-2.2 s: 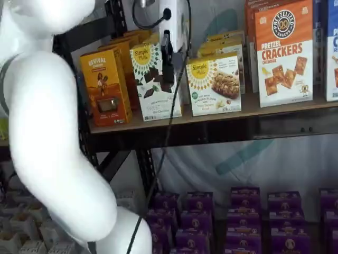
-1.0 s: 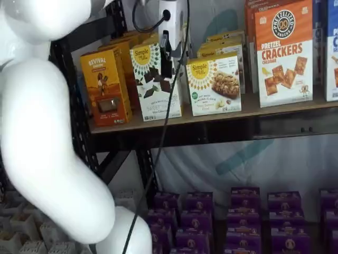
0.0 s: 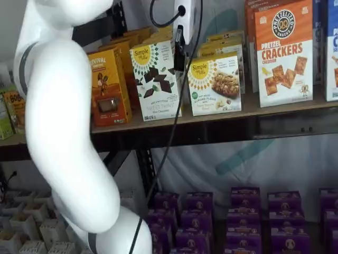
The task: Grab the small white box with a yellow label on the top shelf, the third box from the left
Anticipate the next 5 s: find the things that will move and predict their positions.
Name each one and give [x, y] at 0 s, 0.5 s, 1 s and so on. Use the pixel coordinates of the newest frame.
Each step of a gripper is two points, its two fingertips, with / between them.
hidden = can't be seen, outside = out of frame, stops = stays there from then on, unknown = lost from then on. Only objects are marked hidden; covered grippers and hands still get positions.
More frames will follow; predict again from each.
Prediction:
gripper: [180, 69]/[187, 52] [186, 70]/[193, 52] [193, 71]/[199, 54] [198, 74]/[203, 59] [200, 76]/[204, 63] [200, 76]/[204, 65] [201, 78]/[205, 67] [201, 79]/[205, 68] [200, 80]/[204, 69] stops

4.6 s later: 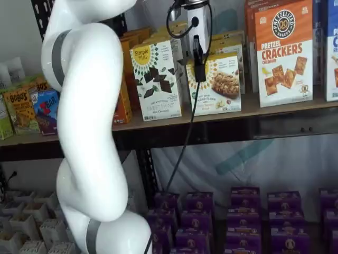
white and yellow almond flour bar box: [214, 84] [214, 84] [214, 84] [214, 84] [214, 84] [213, 85] [211, 85] [207, 86] [202, 88] [198, 92] [196, 94]
gripper: [201, 81]/[206, 69] [202, 81]/[205, 71] [204, 81]/[207, 72] [204, 81]/[207, 74] [205, 81]/[207, 75] [204, 81]/[206, 76] [202, 81]/[204, 76] [196, 82]/[198, 78] [192, 83]/[194, 78] [187, 86]/[190, 81] [184, 89]/[186, 84]

